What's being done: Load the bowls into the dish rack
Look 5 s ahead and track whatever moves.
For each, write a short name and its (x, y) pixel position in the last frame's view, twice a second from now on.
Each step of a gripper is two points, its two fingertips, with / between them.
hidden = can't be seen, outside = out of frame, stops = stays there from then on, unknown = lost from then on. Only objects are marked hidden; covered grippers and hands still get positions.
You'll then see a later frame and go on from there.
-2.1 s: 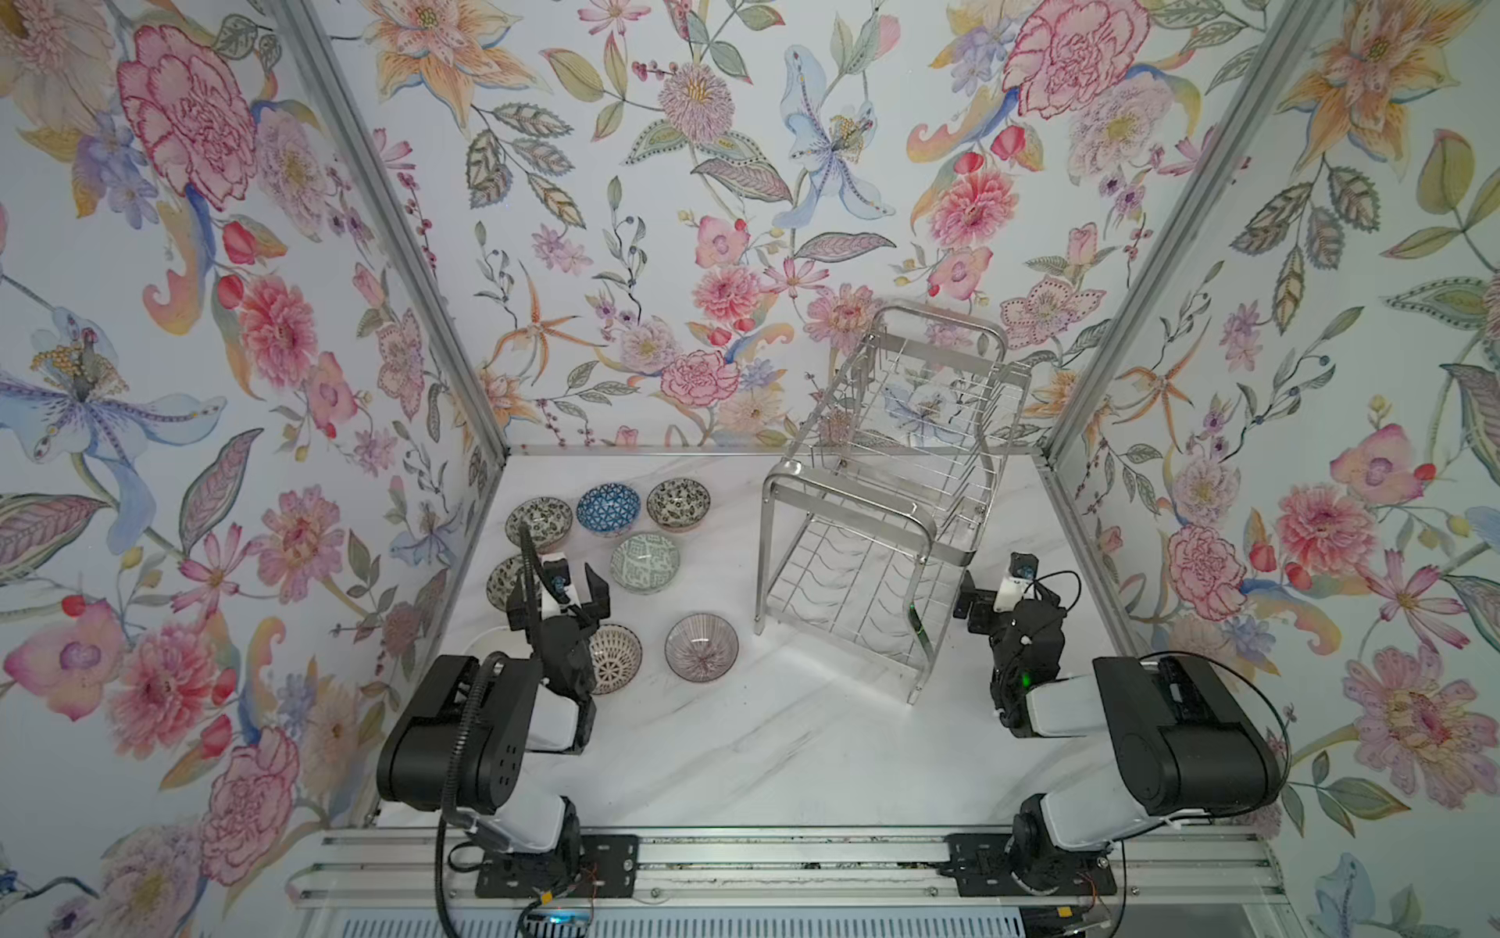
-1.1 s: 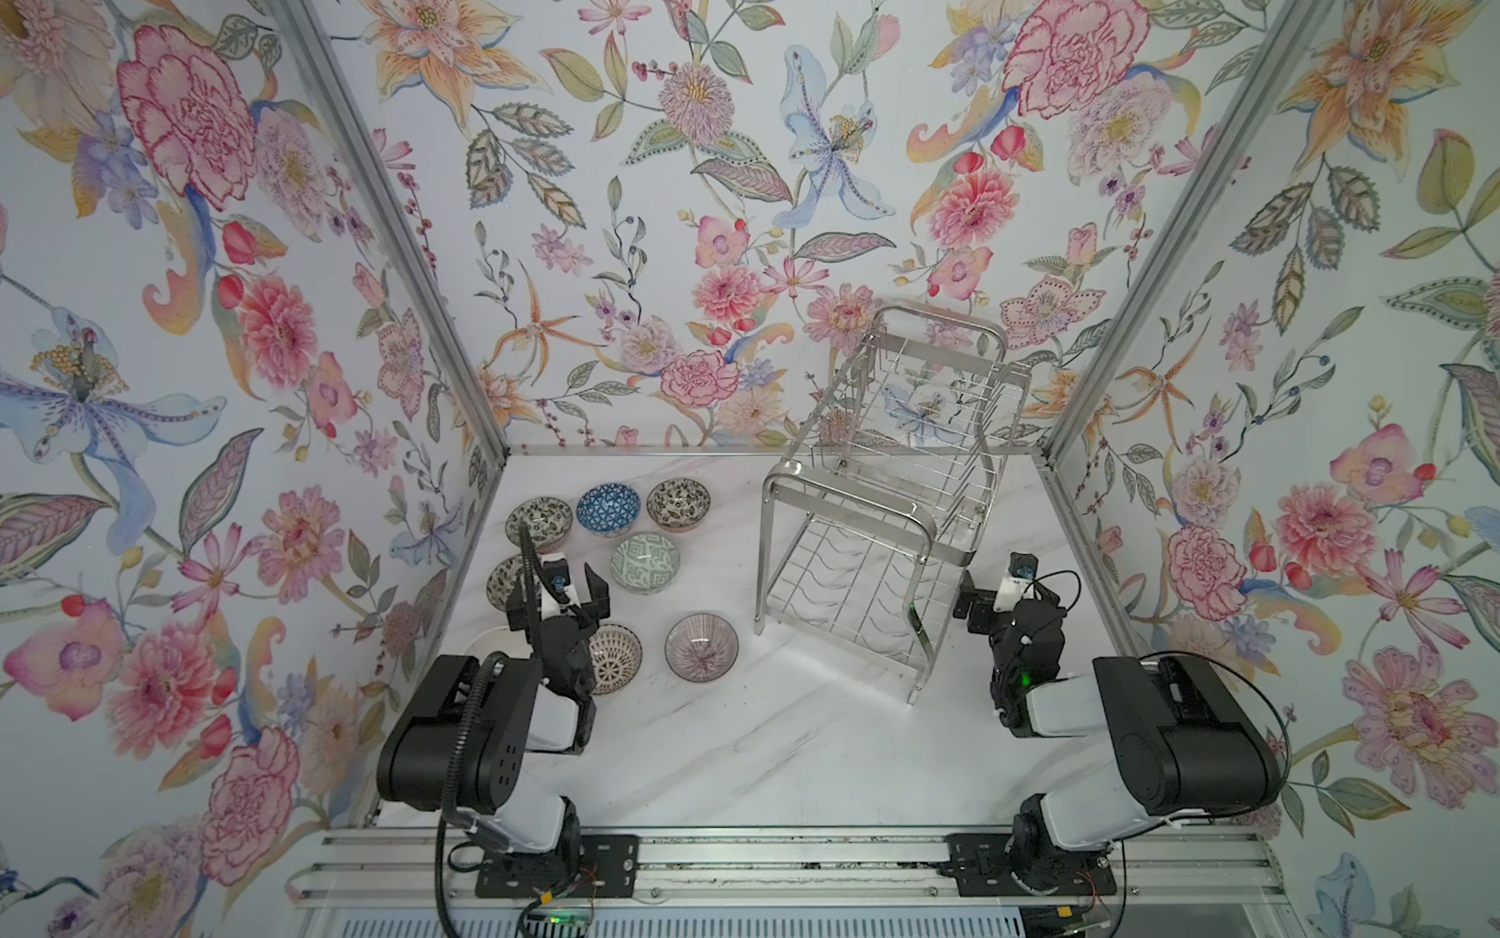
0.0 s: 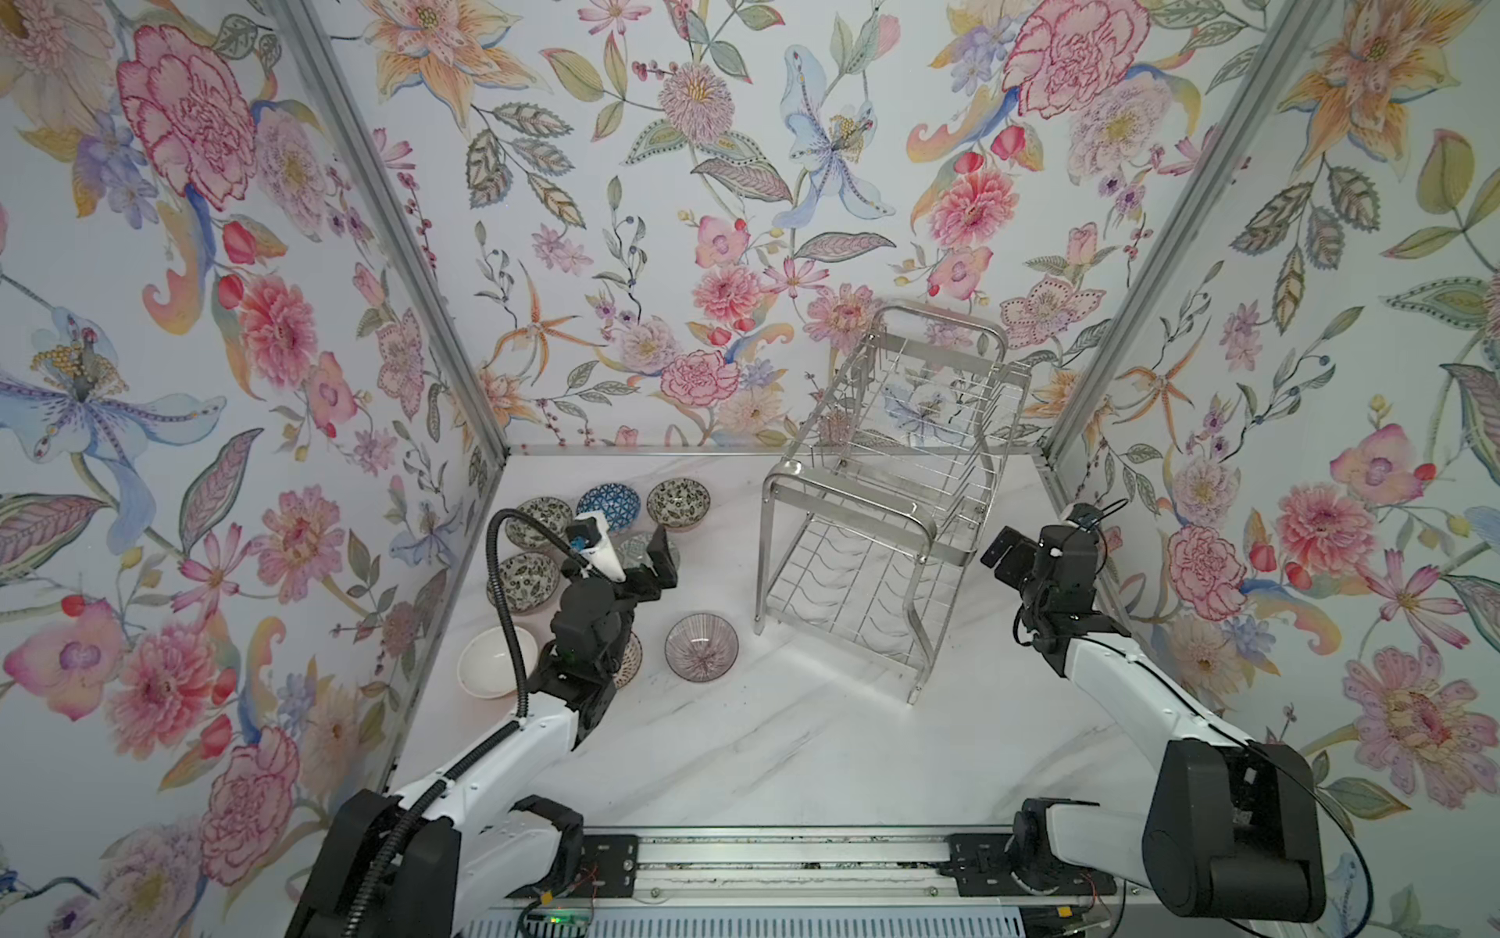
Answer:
two-tier metal dish rack: (891, 490) (891, 490) (891, 490) (889, 487) (886, 479) (894, 470) (905, 462) stops
left gripper: (614, 530)/(663, 525) (720, 570)/(762, 569) (742, 567)/(778, 570) (750, 550)/(780, 552) (749, 534)/(771, 537) (752, 505)/(775, 509) (759, 476)/(783, 481) (759, 480)/(782, 482) (749, 503)/(773, 506) (762, 546)/(794, 547) (822, 564)/(856, 567)
right gripper: (982, 556)/(1005, 528) (946, 579)/(970, 554) (937, 569)/(971, 555) (940, 565)/(972, 555) (943, 568)/(969, 562) (943, 584)/(968, 579) (944, 603)/(968, 598) (942, 602)/(968, 595) (967, 553)/(997, 546) (975, 549)/(1003, 543) (977, 545)/(1003, 541)

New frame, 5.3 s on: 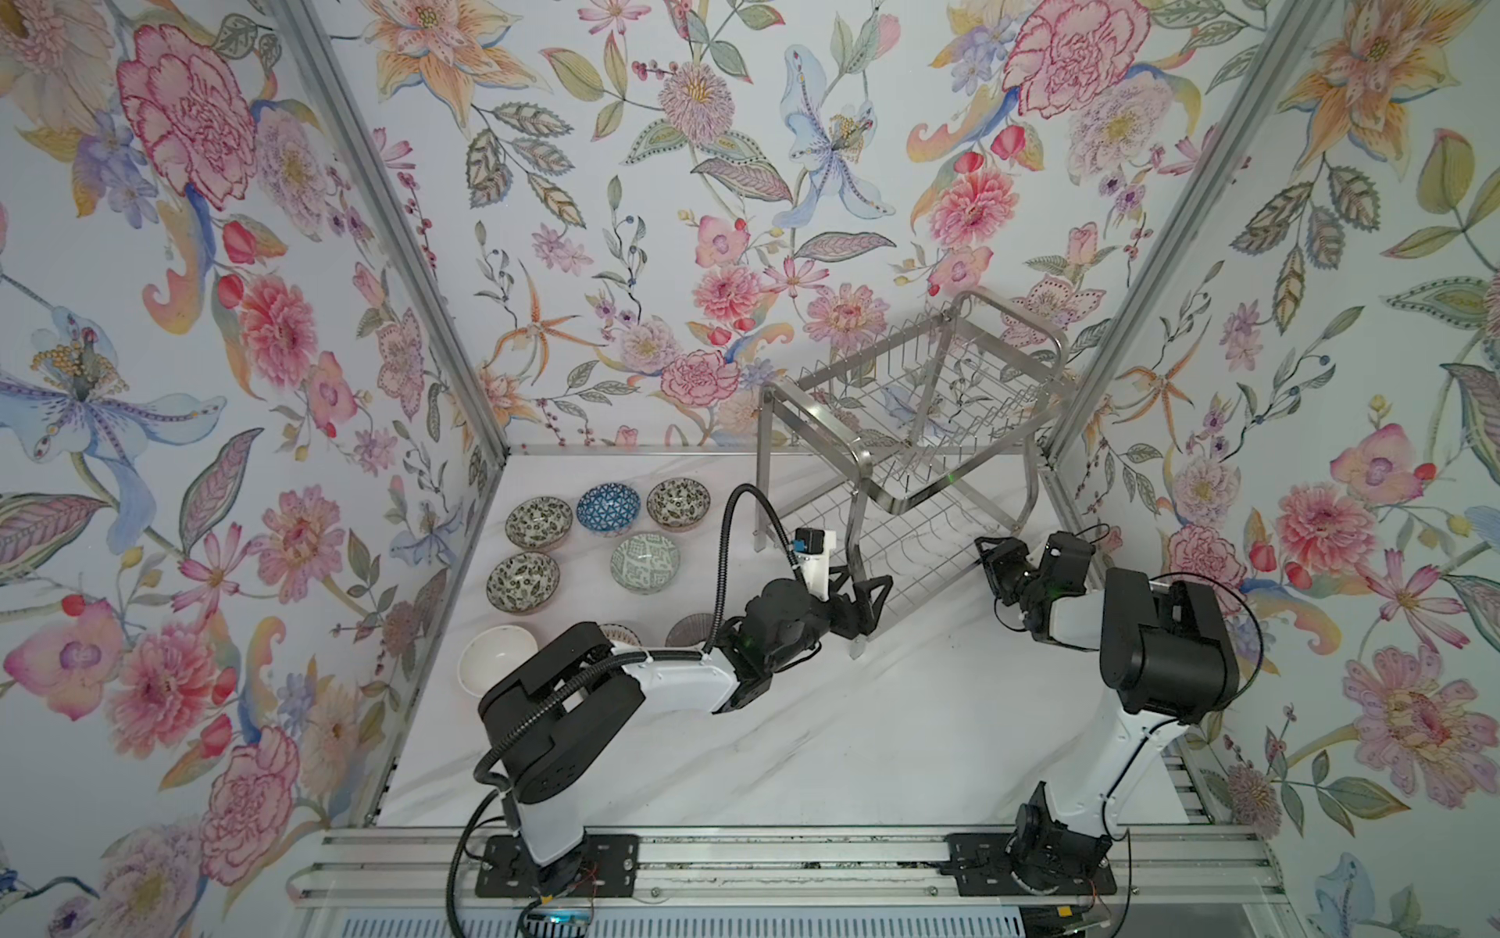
left gripper: (858, 575)/(893, 579) (850, 559)/(879, 564) (842, 543)/(866, 550) (816, 517)/(837, 524) (805, 496)/(826, 503) (798, 487)/(819, 492) (780, 480)/(801, 484) (768, 492)/(791, 496) (762, 492)/(785, 497) (748, 499)/(773, 504) (705, 516)/(734, 518)
right gripper: (977, 542)/(1003, 539) (982, 552)/(1005, 552) (986, 562)/(1008, 564) (971, 573)/(992, 575) (962, 581)/(980, 581) (955, 578)/(974, 578) (935, 571)/(956, 569) (914, 577)/(938, 571) (909, 567)/(937, 560) (930, 591)/(942, 563) (891, 591)/(898, 553)

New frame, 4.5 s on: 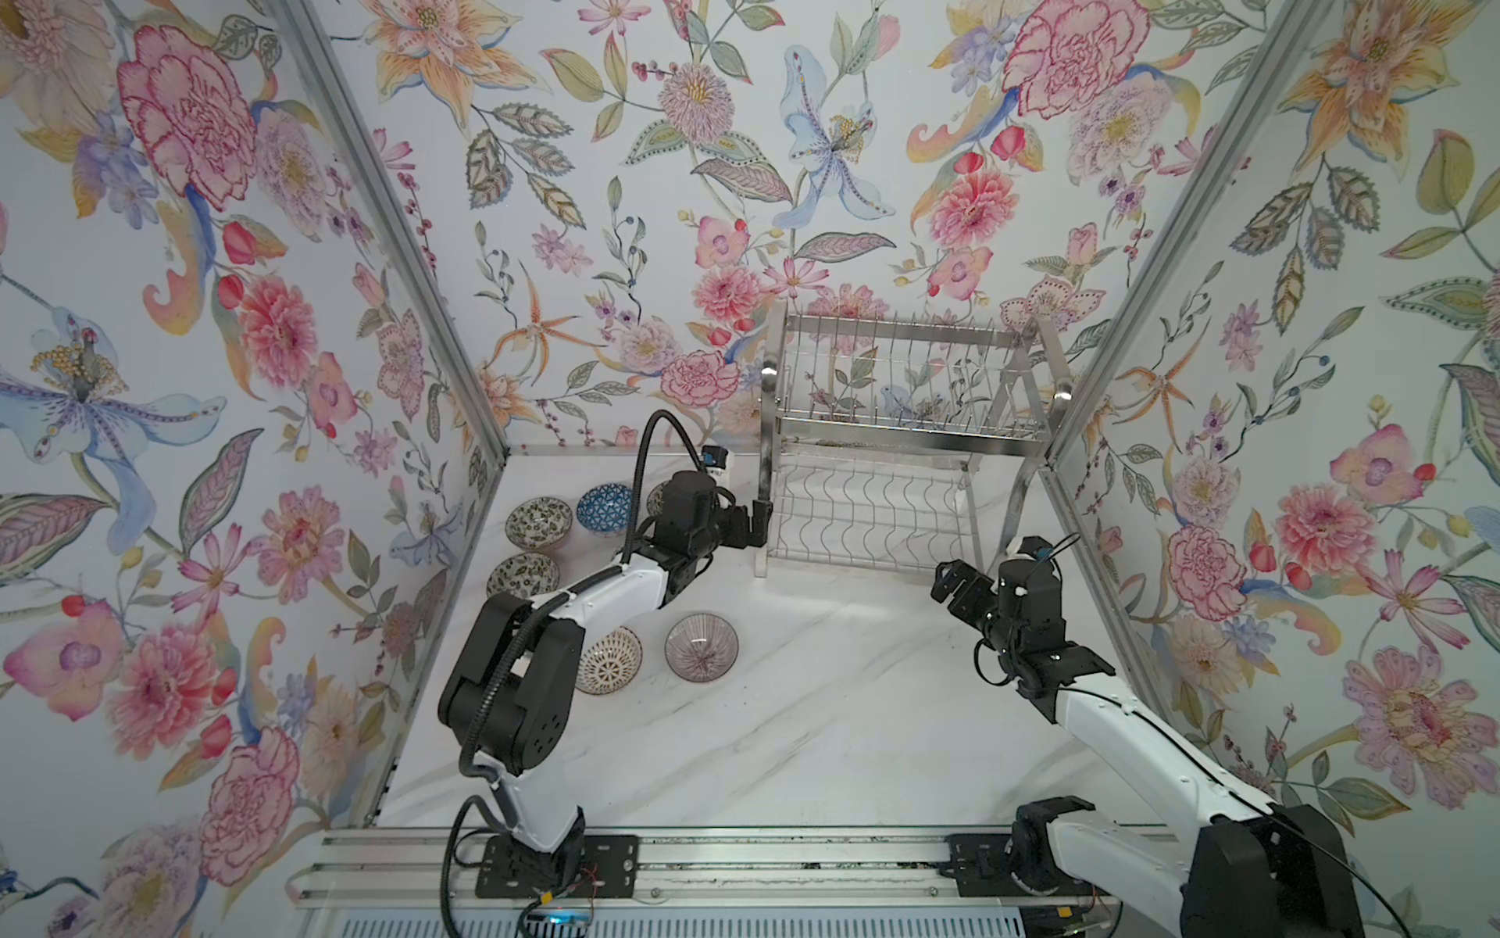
mauve striped bowl: (701, 645) (701, 645) (701, 645) (701, 645) (701, 645) (713, 639) (759, 624) (810, 614) (848, 613) stops
left gripper: (748, 499)/(773, 504) (705, 516)/(734, 518) (674, 547)/(702, 548) (664, 588)/(694, 592) (660, 599)/(690, 603) (662, 597)/(693, 600) (679, 595)/(711, 597) (718, 590)/(751, 595) (769, 588)/(802, 595) stops
right gripper: (930, 591)/(942, 563) (891, 591)/(898, 553) (806, 619)/(799, 579) (752, 638)/(737, 605) (730, 651)/(716, 622) (737, 640)/(728, 619) (780, 628)/(773, 607) (827, 620)/(821, 600) (863, 617)/(858, 600) (872, 615)/(867, 593) (858, 614)/(851, 580)

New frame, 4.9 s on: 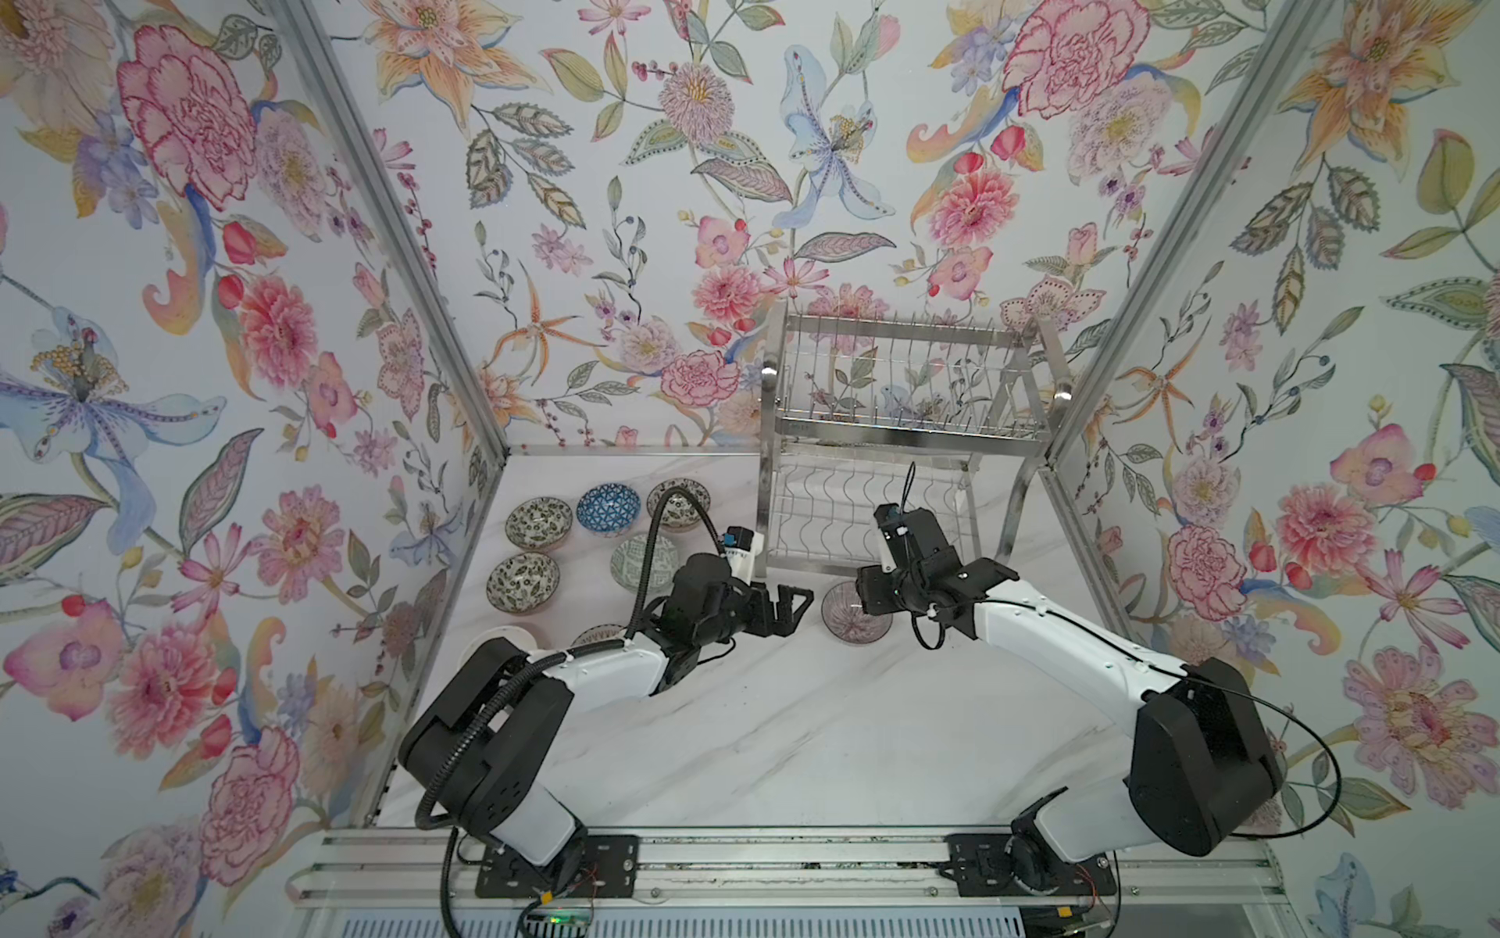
mauve striped bowl: (858, 610) (846, 610) (841, 609) (842, 606) (847, 593) (848, 567) (840, 539) (835, 516) (831, 492) (823, 479) (816, 472)
left gripper: (780, 586)/(816, 593) (769, 596)/(804, 603) (764, 600)/(799, 607) (764, 600)/(799, 607) (766, 590)/(800, 598) (772, 571)/(804, 577) (780, 556)/(812, 560) (791, 549)/(821, 552) (802, 542)/(830, 544) (813, 531)/(841, 533) (818, 521)/(844, 524)
right gripper: (865, 610)/(858, 575) (831, 630)/(823, 600) (818, 636)/(809, 609) (818, 633)/(809, 608) (822, 618)/(812, 598) (827, 581)/(819, 566) (827, 545)/(819, 531) (824, 517)/(817, 504) (821, 490)/(814, 477) (814, 475)/(807, 461) (809, 467)/(800, 453)

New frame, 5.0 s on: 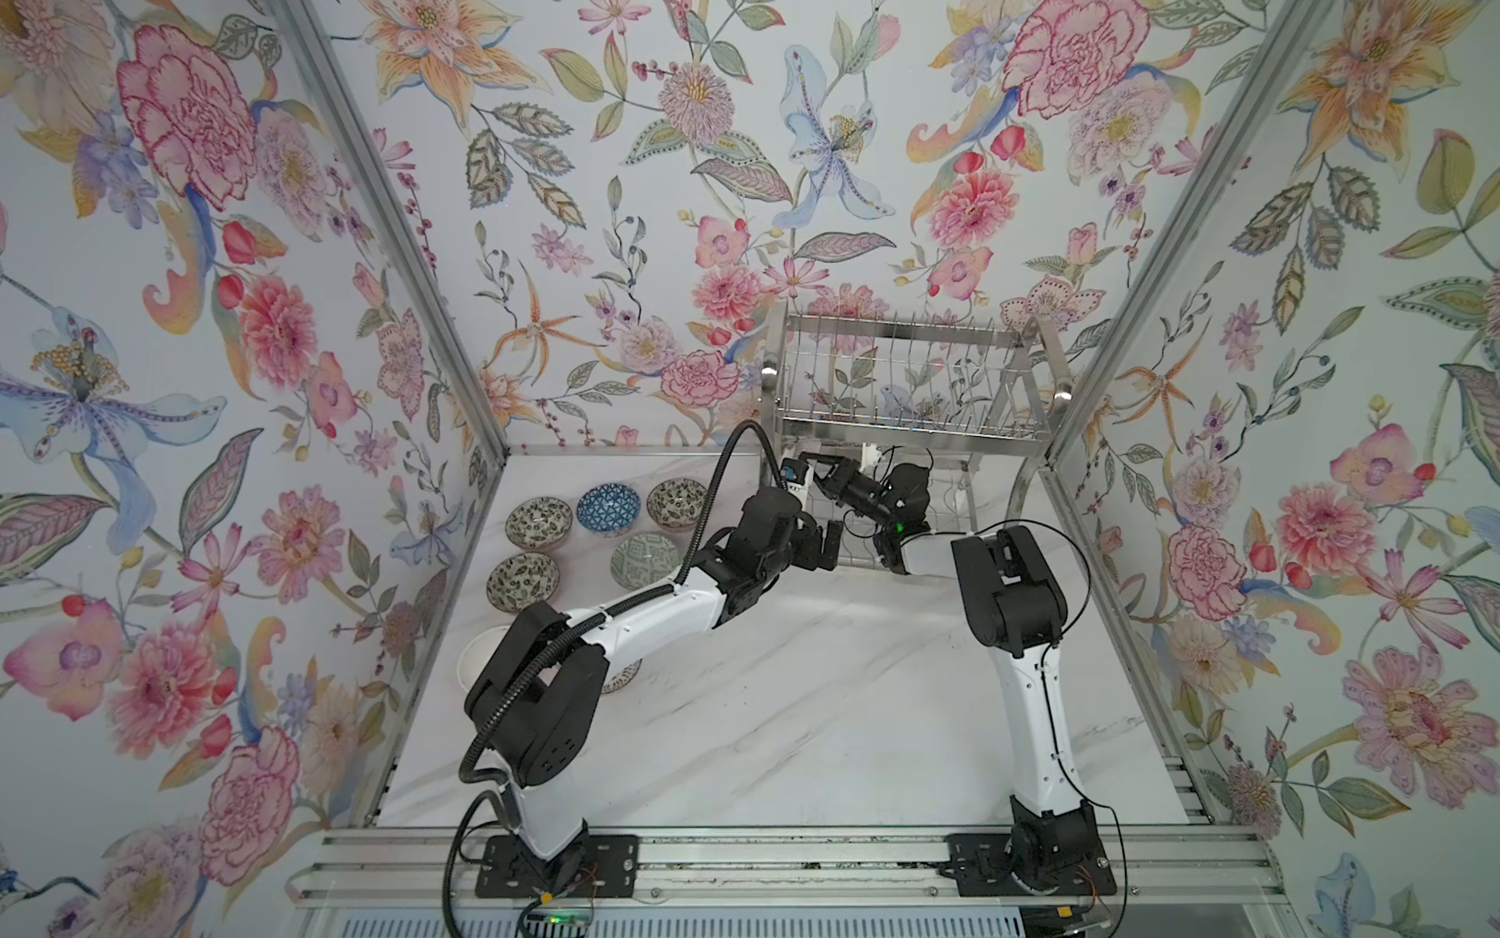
left gripper: (818, 521)/(844, 523) (820, 521)/(846, 525) (820, 521)/(846, 525) (820, 521)/(846, 525) (820, 521)/(846, 523) (817, 521)/(843, 523) (813, 521)/(839, 524) (809, 521)/(835, 525) (797, 523)/(823, 526) (764, 528)/(791, 533) (731, 536)/(759, 538)
right gripper: (809, 467)/(799, 453) (804, 460)/(795, 446) (804, 463)/(796, 450) (804, 464)/(797, 453) (802, 468)/(795, 455) (798, 472)/(793, 455) (798, 475)/(793, 455) (801, 477)/(796, 455) (809, 481)/(801, 457) (816, 492)/(805, 467) (801, 544)/(784, 512)

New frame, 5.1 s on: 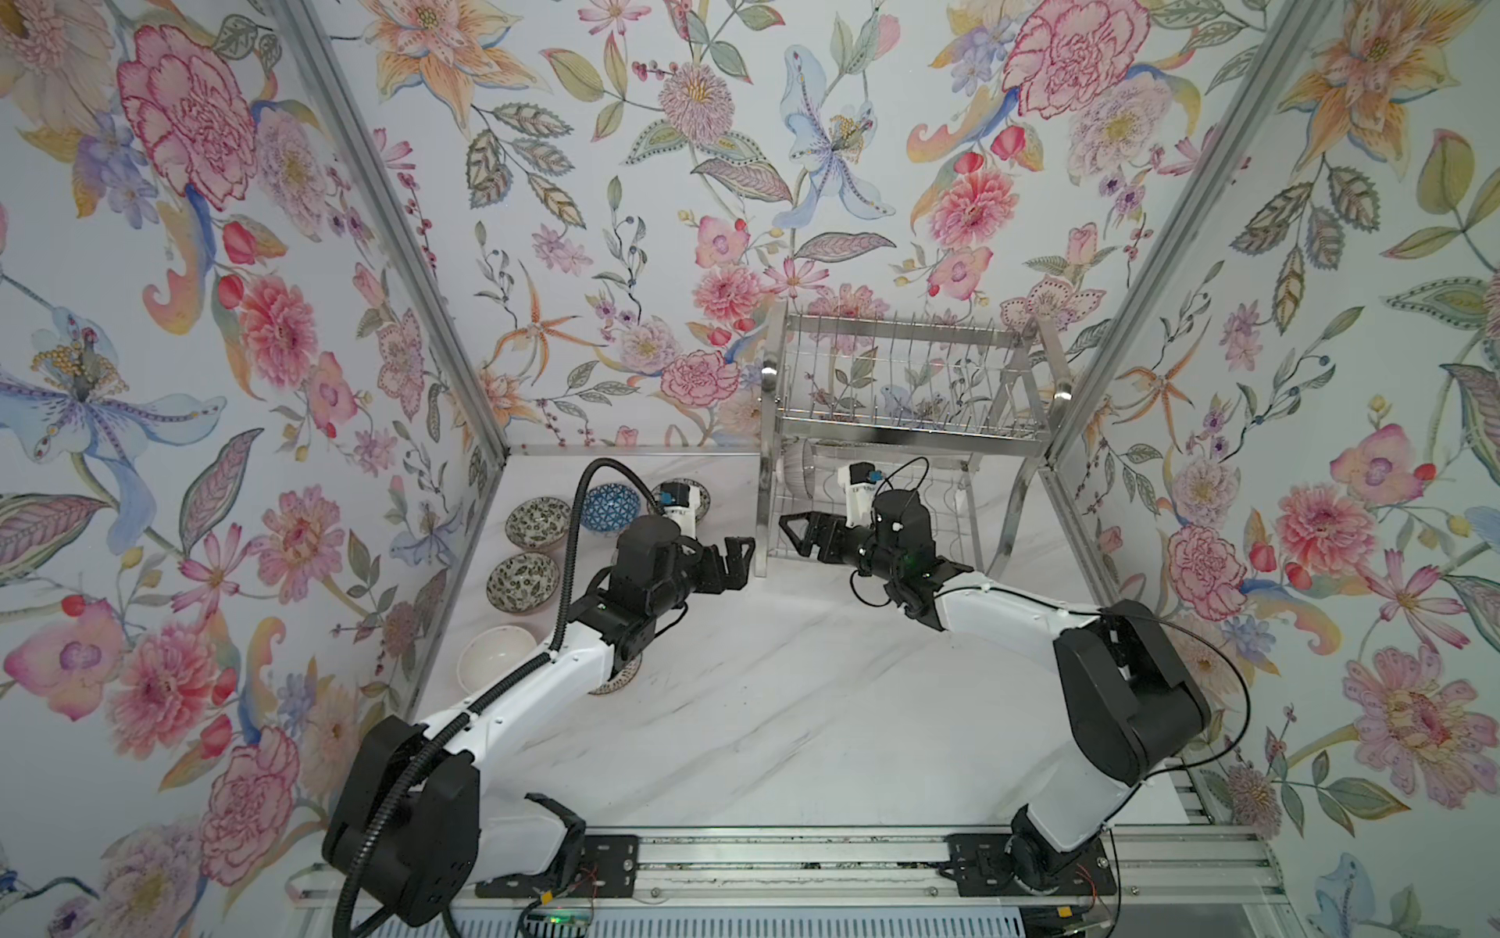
cream bowl with brown lattice pattern: (605, 657) (605, 657) (605, 657) (605, 657) (607, 656) (619, 652) (626, 647) (626, 647) (628, 647) (636, 638) (649, 635)
left gripper: (727, 537)/(755, 539) (696, 549)/(724, 553) (626, 589)/(649, 586) (571, 605)/(594, 598) (578, 615)/(600, 612) (586, 628)/(598, 635) (591, 624)/(602, 633) (591, 624)/(602, 633) (592, 624)/(604, 633) (602, 622)/(612, 631) (614, 621)/(623, 631)
right gripper: (799, 551)/(780, 518) (806, 589)/(785, 553) (787, 638)/(766, 598) (734, 654)/(713, 617) (732, 643)/(711, 605) (759, 633)/(738, 593) (766, 631)/(745, 591) (778, 629)/(757, 589) (779, 632)/(754, 594) (771, 652)/(735, 618) (767, 660)/(731, 626)

